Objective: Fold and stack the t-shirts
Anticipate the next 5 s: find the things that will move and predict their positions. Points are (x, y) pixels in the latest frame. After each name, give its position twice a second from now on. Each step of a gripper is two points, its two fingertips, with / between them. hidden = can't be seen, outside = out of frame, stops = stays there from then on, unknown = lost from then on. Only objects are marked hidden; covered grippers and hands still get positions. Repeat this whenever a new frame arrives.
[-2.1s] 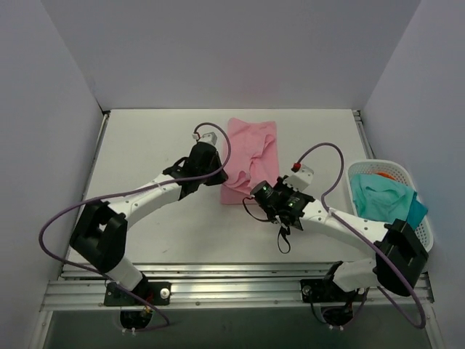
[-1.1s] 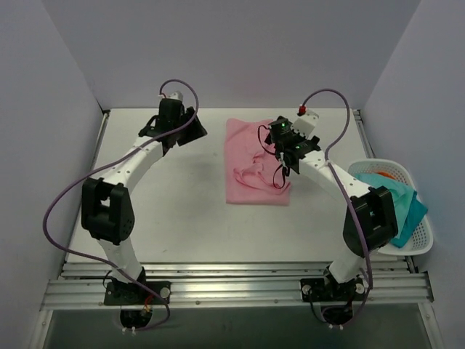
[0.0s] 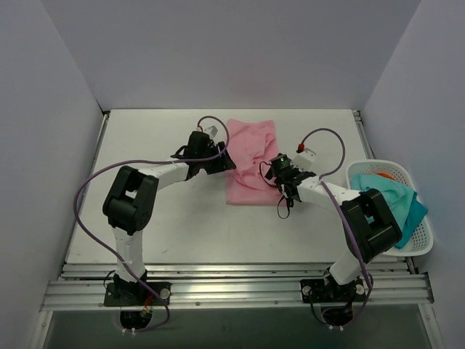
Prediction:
robot's left gripper: (225, 169)/(236, 166) (226, 169)/(237, 166) (226, 169)/(237, 166) (226, 170)/(237, 167) (227, 169)/(237, 166) (234, 171)/(245, 168) (236, 172)/(246, 170) (228, 172)/(239, 171) (225, 170)/(237, 169) (231, 173)/(242, 172) (234, 175)/(246, 174)
robot's right gripper: (275, 174)/(297, 187) (268, 175)/(287, 185) (265, 179)/(279, 186) (275, 193)/(280, 195) (279, 191)/(280, 192) (279, 189)/(280, 190) (280, 190)/(281, 190) (279, 190)/(280, 191) (278, 191)/(280, 192) (278, 190)/(279, 191) (278, 187)/(279, 188)

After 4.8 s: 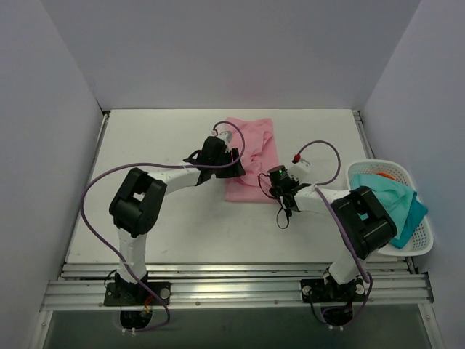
robot's left gripper: (233, 173)/(245, 173) (234, 177)/(245, 176) (240, 174)/(240, 174) (241, 174)/(241, 174) (241, 166)/(241, 166) (233, 193)/(233, 193) (226, 186)/(226, 186) (222, 171)/(222, 171) (227, 159)/(227, 159) (216, 143)/(229, 140) (185, 135)/(199, 129)
robot's right gripper: (278, 188)/(279, 189) (278, 186)/(279, 187) (278, 186)/(279, 186) (280, 187)/(281, 188) (274, 183)/(276, 183) (266, 201)/(267, 202) (272, 192)/(274, 192) (268, 179)/(270, 180) (266, 166)/(268, 167) (259, 147)/(278, 157) (280, 129)/(301, 142)

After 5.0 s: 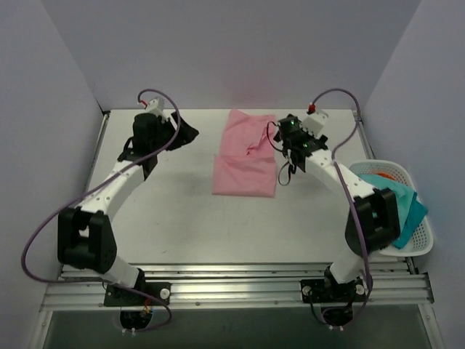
pink t-shirt: (246, 155) (246, 155) (246, 155) (246, 154) (246, 154) (246, 153) (241, 160) (239, 174) (236, 170) (236, 157) (238, 142)
robot's left gripper: (184, 138)/(198, 132) (204, 199)/(218, 193) (211, 197)/(224, 190) (213, 192)/(225, 185) (214, 190)/(221, 186) (216, 184)/(216, 184) (214, 189)/(214, 189) (213, 186)/(213, 186) (214, 164)/(214, 164) (215, 139)/(216, 139) (194, 134)/(208, 124)
robot's right gripper: (285, 136)/(307, 150) (265, 199)/(286, 210) (259, 193)/(279, 204) (258, 185)/(272, 194) (264, 189)/(269, 192) (266, 192)/(267, 192) (265, 194)/(266, 195) (270, 193)/(271, 194) (265, 176)/(266, 177) (267, 148)/(269, 149) (265, 132)/(285, 143)

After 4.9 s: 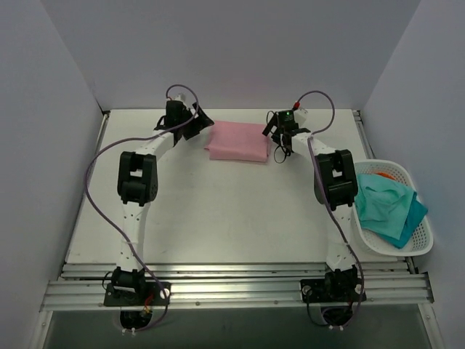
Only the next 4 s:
pink t-shirt: (238, 142) (238, 141) (238, 141) (240, 139) (238, 134) (182, 134) (134, 136) (131, 138) (131, 138)
robot's left gripper: (200, 131)/(213, 122) (186, 126)/(200, 115) (224, 173)/(236, 159) (233, 165)/(241, 148) (235, 148)/(235, 148) (178, 144)/(178, 144) (125, 148)/(131, 136) (101, 132)/(113, 112) (167, 152)/(189, 151)
robot's right gripper: (267, 133)/(286, 144) (259, 130)/(282, 141) (264, 161)/(286, 173) (282, 150)/(303, 164) (290, 150)/(312, 165) (290, 152)/(311, 167) (287, 152)/(308, 166) (288, 154)/(310, 168) (269, 158)/(294, 163)

